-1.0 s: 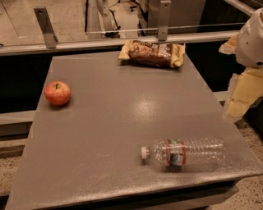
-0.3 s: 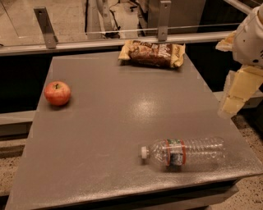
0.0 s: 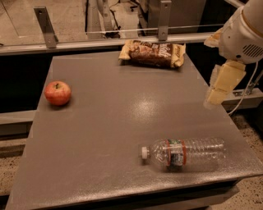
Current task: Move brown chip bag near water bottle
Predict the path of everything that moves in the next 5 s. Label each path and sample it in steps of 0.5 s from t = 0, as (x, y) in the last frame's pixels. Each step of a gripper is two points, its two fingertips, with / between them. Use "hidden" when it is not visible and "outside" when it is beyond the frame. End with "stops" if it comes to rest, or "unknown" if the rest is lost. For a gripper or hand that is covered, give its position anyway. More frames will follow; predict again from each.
brown chip bag: (152, 54) (152, 54) (152, 54) (152, 54) (152, 54) (152, 54) (151, 53) (151, 51) (150, 50) (152, 55) (154, 59)
robot gripper: (209, 106)/(205, 43) (188, 93)/(189, 38) (171, 80)/(177, 33) (165, 74)/(173, 33) (160, 72)/(169, 36) (156, 68)/(164, 42) (156, 60)/(159, 50) (157, 51)/(159, 44) (156, 42)/(159, 36) (159, 44)/(161, 38) (162, 47)/(164, 40)

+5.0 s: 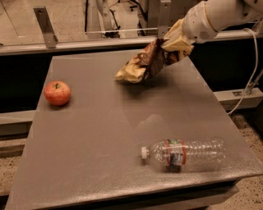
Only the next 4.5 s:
brown chip bag: (154, 59) (156, 69) (160, 78) (168, 87) (174, 95) (178, 99) (181, 100) (183, 102) (184, 103) (185, 106)
robot gripper: (162, 47)/(164, 40) (165, 57)/(167, 50) (171, 67)/(173, 60) (181, 76)/(181, 69) (191, 86)/(189, 78) (195, 94)/(194, 85) (199, 99)/(198, 90) (201, 102)/(200, 93) (202, 102)/(200, 93) (203, 110)/(198, 83)

